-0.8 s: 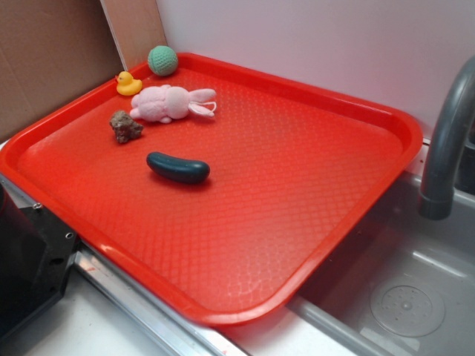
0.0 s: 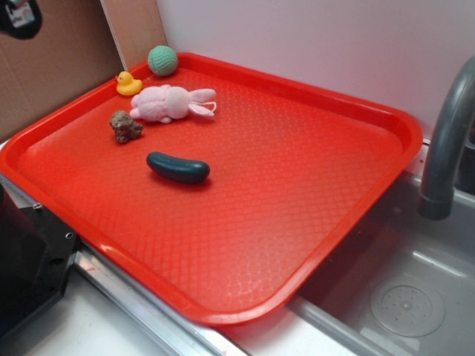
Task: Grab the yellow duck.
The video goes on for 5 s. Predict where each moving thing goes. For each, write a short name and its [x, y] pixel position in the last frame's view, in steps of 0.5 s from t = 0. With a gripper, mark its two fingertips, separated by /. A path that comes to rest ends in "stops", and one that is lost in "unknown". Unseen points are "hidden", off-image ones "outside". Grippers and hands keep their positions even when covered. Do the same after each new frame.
robot's right gripper: outside/[29, 29] outside/[11, 27] outside/[35, 24] [47, 7]/[101, 6] [56, 49]/[111, 34] [54, 54]/[108, 37] [82, 71]/[129, 52] [97, 91]/[139, 71] [97, 89]/[137, 70] [104, 87]/[141, 70] [110, 89]/[133, 79]

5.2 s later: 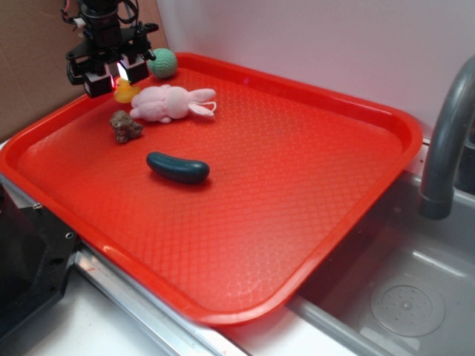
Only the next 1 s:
yellow rubber duck: [126, 91] [107, 80] [29, 29]
robot's right gripper: [108, 89]/[128, 81] [97, 85]/[119, 77] [27, 31]/[56, 28]

